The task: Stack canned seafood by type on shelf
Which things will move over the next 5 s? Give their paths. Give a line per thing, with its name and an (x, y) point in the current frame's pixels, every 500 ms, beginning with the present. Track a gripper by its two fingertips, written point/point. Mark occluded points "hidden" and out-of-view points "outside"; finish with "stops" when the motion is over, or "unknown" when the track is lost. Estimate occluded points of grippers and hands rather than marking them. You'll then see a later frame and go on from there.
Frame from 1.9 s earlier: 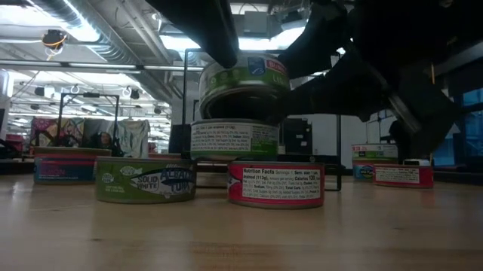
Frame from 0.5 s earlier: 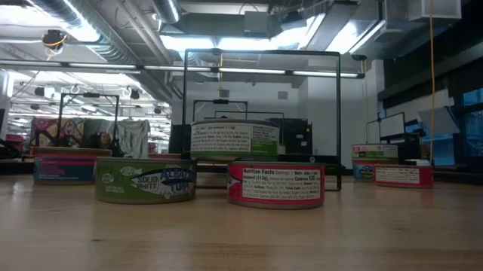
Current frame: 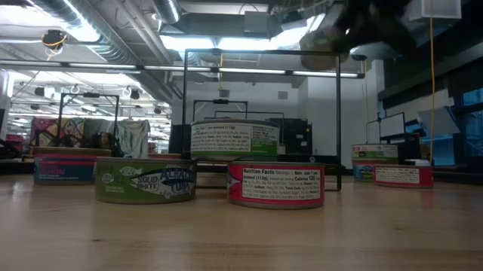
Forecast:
green tuna can with blue logo: (324, 50) (307, 104) (303, 120) (297, 125) (291, 131) (293, 135) (286, 140) (279, 144) stops
robot's left gripper: outside outside outside outside outside outside outside outside outside outside (238, 13)/outside
robot's right gripper: (334, 41)/(330, 30) (320, 96)/(313, 85) (316, 113)/(309, 101) (312, 110)/(303, 99) (304, 125)/(295, 113) (309, 133)/(297, 115) (308, 132)/(293, 106) (314, 138)/(297, 112) (329, 125)/(314, 101) (352, 67)/(342, 45) outside

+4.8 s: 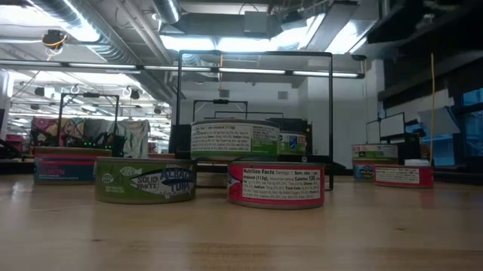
green tuna can with white label: (235, 140) (235, 140) (235, 140) (235, 140) (243, 138) (254, 135) (264, 132) (288, 127) (307, 122) (316, 118) (319, 109)
robot's left gripper: outside (237, 70)/(226, 68) (223, 111)/(214, 118) (212, 127)/(201, 137) (210, 129)/(208, 131) (217, 125)/(217, 125) (255, 106)/(255, 106) (276, 96)/(276, 96) (299, 86)/(299, 86) (310, 79)/(310, 79) (309, 78)/(313, 78)
robot's right gripper: (404, 32)/(368, 25) outside outside (391, 55)/(336, 38) (338, 91)/(305, 71) (332, 82)/(300, 57) (344, 88)/(305, 56) (373, 95)/(323, 56) (376, 131)/(327, 81) (333, 128)/(306, 88) (325, 117)/(311, 95)

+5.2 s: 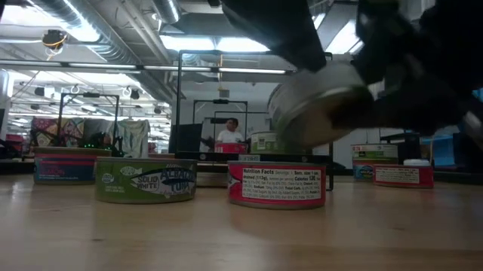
green tuna can with white label: (320, 105) (327, 75) (335, 45) (342, 14) (322, 48) (303, 83) (287, 110) (285, 110) (282, 110) (279, 112) (276, 117)
robot's left gripper: (310, 68)/(316, 67) outside outside outside outside outside stops
robot's right gripper: (333, 102)/(319, 78) (361, 40)/(355, 20) outside (349, 9)/outside (327, 77)/(322, 67) (314, 89)/(305, 80) (294, 111)/(286, 100) (293, 112)/(282, 98) (290, 109)/(276, 87) (286, 106)/(273, 86) (293, 115)/(277, 96)

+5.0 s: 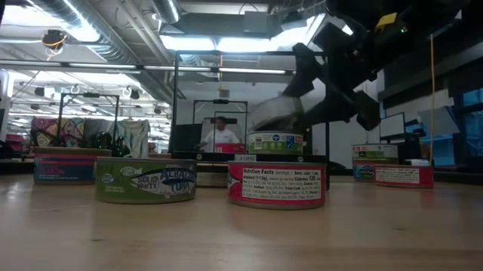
pink albacore tuna can: (277, 184) (277, 184) (277, 184) (277, 184) (277, 184) (277, 184) (277, 185) (276, 185) (275, 185) (278, 180) (283, 173)
robot's left gripper: outside outside outside outside outside outside (273, 81)/(267, 77) (265, 157)/(254, 169) (250, 167)/(245, 173) (250, 169)/(250, 170) (270, 153)/(270, 153)
robot's right gripper: (293, 115)/(277, 96) (291, 114)/(277, 95) (298, 118)/(284, 99) (324, 107)/(311, 90) (342, 72)/(332, 60) (405, 28)/(367, 31) (467, 6)/(389, 24) (461, 89)/(381, 89) (452, 85)/(373, 85) (431, 77)/(360, 77) (391, 133)/(336, 107)

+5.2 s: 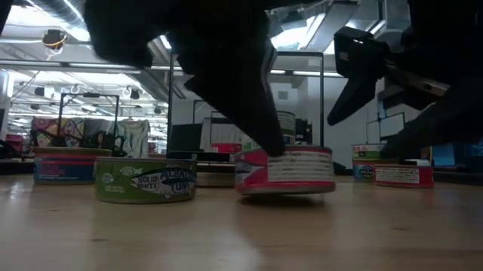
pink albacore tuna can: (285, 170) (298, 161) (313, 157) (330, 139) (335, 133) (335, 132) (340, 138) (333, 121) (322, 90) (312, 59) hidden
robot's left gripper: (278, 150)/(278, 150) (302, 127)/(302, 127) (319, 120)/(319, 120) (336, 103)/(336, 103) (339, 82)/(340, 82) (334, 86)/(346, 79) (325, 92)/(353, 76) (324, 97)/(350, 84) (318, 102)/(329, 97) (300, 44)/(307, 31) outside
robot's right gripper: (381, 137)/(330, 107) (373, 137)/(326, 106) (373, 138)/(326, 107) (374, 139)/(327, 107) (360, 132)/(329, 110) (355, 127)/(332, 114) (364, 124)/(342, 120) (354, 104)/(333, 104) (354, 105)/(332, 105) (380, 91)/(333, 95) outside/(352, 13)

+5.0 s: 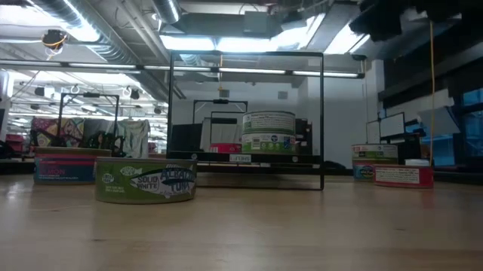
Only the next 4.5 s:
pink albacore tuna can: hidden (223, 55) (218, 108) (228, 126) (227, 131) (225, 132) (225, 133) (227, 134) stops
robot's left gripper: outside (222, 47)/(224, 51) (219, 103)/(218, 109) (228, 119)/(225, 125) (227, 125)/(224, 132) (225, 125)/(221, 134) (228, 123)/(223, 136) (232, 124)/(227, 136) (230, 125)/(226, 137) (230, 95)/(227, 107)
robot's right gripper: outside/(352, 13) outside outside outside/(361, 5) outside/(361, 8) stops

